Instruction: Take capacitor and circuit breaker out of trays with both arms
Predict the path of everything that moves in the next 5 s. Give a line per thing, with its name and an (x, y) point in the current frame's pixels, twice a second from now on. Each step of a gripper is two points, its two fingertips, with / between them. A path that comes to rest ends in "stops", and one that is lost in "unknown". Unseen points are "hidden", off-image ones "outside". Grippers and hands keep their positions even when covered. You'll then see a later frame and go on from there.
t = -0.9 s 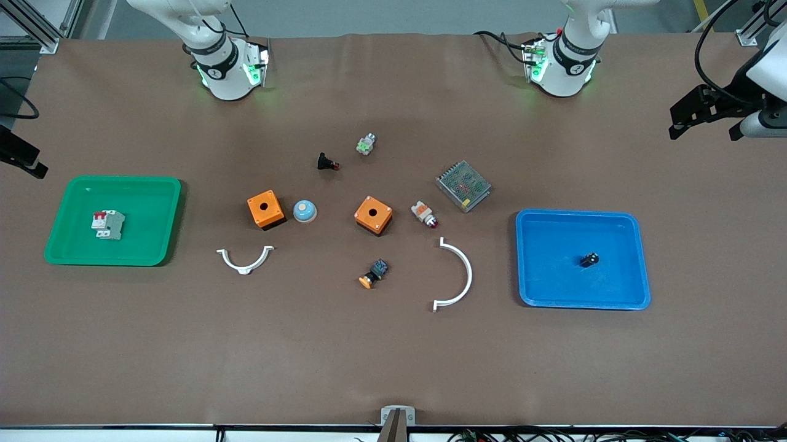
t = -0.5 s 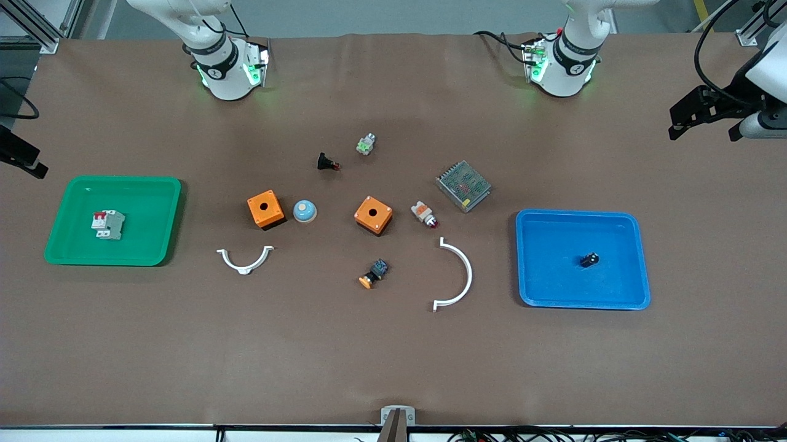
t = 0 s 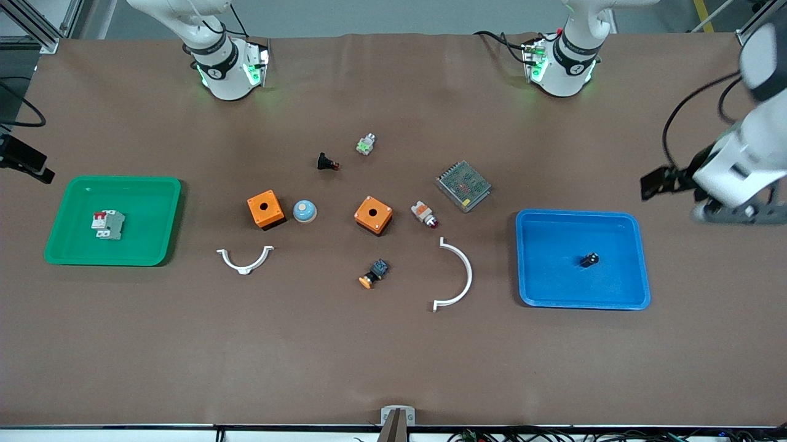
white and red circuit breaker: (108, 225) (108, 225) (108, 225) (108, 225) (108, 224) (103, 220) (99, 216) (107, 214) (205, 223) (281, 235) (307, 246)
robot's left gripper: (645, 195)/(694, 196) (604, 243)/(642, 244) (583, 258)/(611, 259) (579, 262)/(602, 262) (579, 261)/(600, 262) (583, 261)/(595, 262) (582, 264)/(595, 265) (535, 261)/(549, 262) (458, 258)/(471, 257) (438, 267)/(450, 265) (433, 276)/(453, 272)
robot's right gripper: outside/(50, 179) (10, 188)/(60, 193) (5, 211)/(46, 214) (41, 220)/(76, 221) (71, 216)/(103, 217) (84, 217)/(108, 218) (92, 219)/(105, 219) (76, 203)/(91, 203) (185, 208)/(201, 209) (277, 228)/(292, 229) (299, 240)/(313, 241)

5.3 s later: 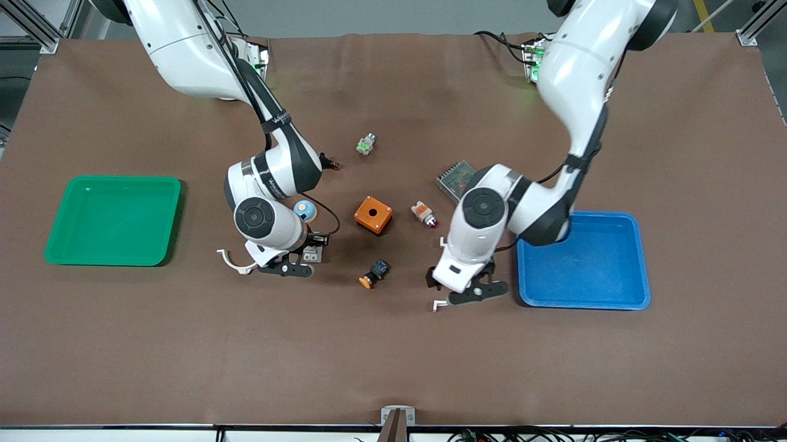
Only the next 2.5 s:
robot's left gripper: (439, 286)/(473, 279) (539, 281)/(583, 272) (640, 214)/(694, 211) (678, 153)/(733, 153) (660, 140)/(714, 141) (655, 138)/(710, 139)
robot's right gripper: (304, 241)/(317, 243) (251, 203)/(287, 208) (105, 134)/(146, 140) (61, 136)/(105, 141) (38, 133)/(86, 138) (29, 145)/(78, 150)

